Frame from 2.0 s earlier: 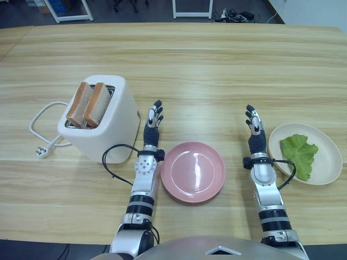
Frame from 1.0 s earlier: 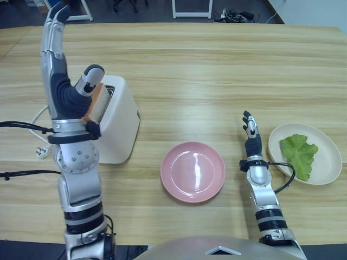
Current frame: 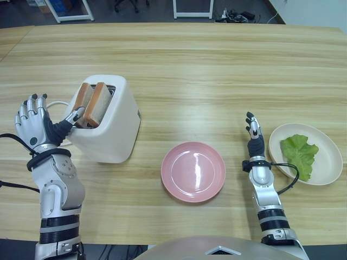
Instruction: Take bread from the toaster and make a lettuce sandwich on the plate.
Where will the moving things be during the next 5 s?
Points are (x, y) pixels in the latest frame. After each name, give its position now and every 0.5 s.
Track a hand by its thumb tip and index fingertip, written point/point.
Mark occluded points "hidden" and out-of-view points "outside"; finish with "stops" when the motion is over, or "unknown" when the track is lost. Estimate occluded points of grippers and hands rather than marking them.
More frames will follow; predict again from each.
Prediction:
bread slice: (82, 106) (81, 103) (68, 85) (73, 62) (200, 130) (198, 170) (192, 168) (187, 167) stops
green lettuce leaf: (299, 155) (299, 155) (299, 155) (299, 155) (299, 155) (299, 155) (299, 155) (299, 155) (300, 152) (301, 148) (263, 148)
pink plate: (193, 172) (193, 172) (193, 172) (193, 172) (193, 172) (192, 171) (189, 169) (186, 167) stops
cream plate: (305, 154) (305, 154) (305, 154) (305, 154) (305, 154) (305, 154) (305, 154) (305, 154) (309, 152) (314, 149) (316, 148)
left robot hand: (83, 109)/(45, 96) (86, 113)/(61, 103) (68, 94)/(52, 86) (63, 68)/(44, 58) (183, 119)/(179, 110) (192, 154)/(189, 145) (178, 143)/(176, 130) (165, 133)/(164, 116) (164, 132)/(162, 114) (167, 135)/(163, 117) (162, 132)/(160, 115)
right robot hand: (253, 123)/(248, 113) (256, 124)/(251, 114) (256, 125)/(251, 115) (255, 126)/(250, 117) (254, 127)/(250, 118) (258, 126)/(257, 114) (277, 121)/(293, 95) (296, 116)/(328, 77) (300, 129)/(324, 94) (301, 145)/(309, 121) (264, 151)/(263, 131)

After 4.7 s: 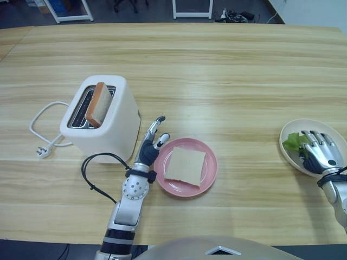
bread slice: (99, 105) (99, 105) (99, 105) (99, 105) (99, 105) hidden hidden hidden (134, 64) (186, 135) (187, 155)
green lettuce leaf: (301, 147) (238, 149) (187, 153) (186, 159) stops
left robot hand: (168, 135)/(164, 118) (159, 129)/(157, 113) (153, 125)/(152, 109) (156, 126)/(155, 111) (158, 126)/(151, 102) (151, 119)/(114, 46) (140, 104)/(109, 50) (128, 90)/(104, 54) (116, 75)/(99, 58) (178, 124)/(174, 113) (183, 141)/(181, 132)
right robot hand: (301, 152)/(303, 132) (240, 151)/(236, 131) (191, 153)/(183, 132) (189, 170)/(182, 143) (192, 176)/(190, 146) (247, 127)/(248, 102) (246, 130)/(247, 107) (244, 133)/(245, 112) (242, 135)/(244, 118) (242, 136)/(245, 121) (236, 141)/(239, 123)

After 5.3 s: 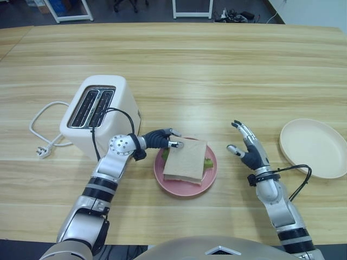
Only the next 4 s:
bread slice: (184, 165) (184, 165) (182, 162) (182, 162) (189, 161) (196, 159) (199, 144) (201, 129) (203, 120)
bread slice: (186, 159) (186, 158) (183, 155) (183, 155) (191, 153) (198, 151) (201, 137) (205, 123) (207, 114)
green lettuce leaf: (186, 160) (186, 159) (184, 156) (184, 156) (191, 154) (198, 152) (201, 138) (204, 125) (205, 116)
pink plate: (185, 166) (185, 166) (181, 162) (182, 162) (189, 161) (196, 160) (199, 145) (202, 130) (203, 121)
left robot hand: (183, 145)/(181, 135) (183, 144)/(181, 135) (183, 133)/(181, 127) (190, 124)/(178, 81) (168, 139)/(162, 115) (146, 154)/(146, 148) (164, 150)/(160, 143) (182, 146)/(173, 138) (193, 144)/(182, 135)
right robot hand: (228, 147)/(233, 123) (187, 200)/(180, 159) (183, 194)/(178, 159) (183, 193)/(178, 159) (217, 176)/(214, 157) (251, 160)/(250, 154) (235, 158)/(235, 152) (220, 156)/(219, 149) (210, 155)/(210, 147)

